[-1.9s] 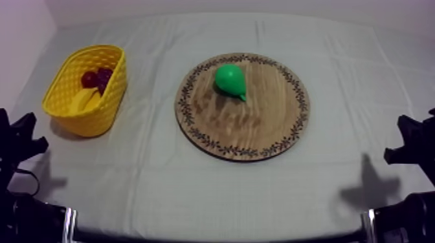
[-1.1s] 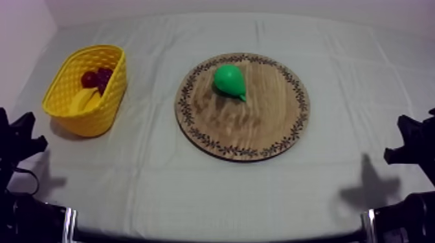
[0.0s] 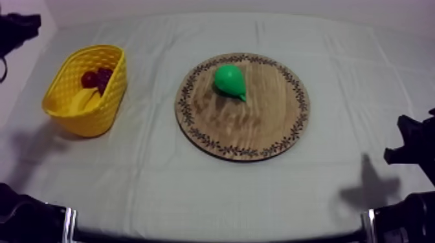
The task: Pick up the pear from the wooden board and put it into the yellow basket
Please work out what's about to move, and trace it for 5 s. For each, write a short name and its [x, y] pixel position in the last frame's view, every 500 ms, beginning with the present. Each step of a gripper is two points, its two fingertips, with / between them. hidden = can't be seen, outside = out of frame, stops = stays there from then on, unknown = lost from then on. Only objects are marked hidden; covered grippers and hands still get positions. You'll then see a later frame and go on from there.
robot's left gripper: [42, 25]/[42, 25] outside outside outside outside [167, 2]/outside [181, 41]/[227, 39] [192, 63]/[233, 61] [202, 79]/[240, 78] [209, 83]/[246, 82] [210, 88]/[245, 89]

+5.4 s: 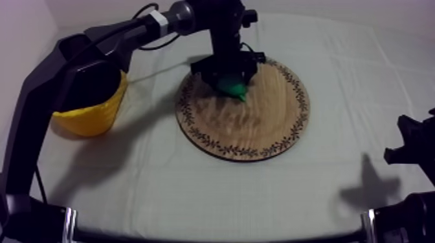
green pear: [230, 81] [230, 81] [207, 47] [120, 37] [76, 53] [61, 87] [84, 99] [90, 105] stops
robot's left gripper: [212, 83]/[244, 83] [213, 80]/[241, 81] [191, 49]/[221, 49] [107, 33]/[139, 33] [55, 52]/[84, 50] [53, 87]/[80, 87] [54, 85]/[86, 84] [50, 79]/[90, 77] [57, 61]/[66, 60] [22, 61]/[22, 61] [25, 103]/[25, 103]

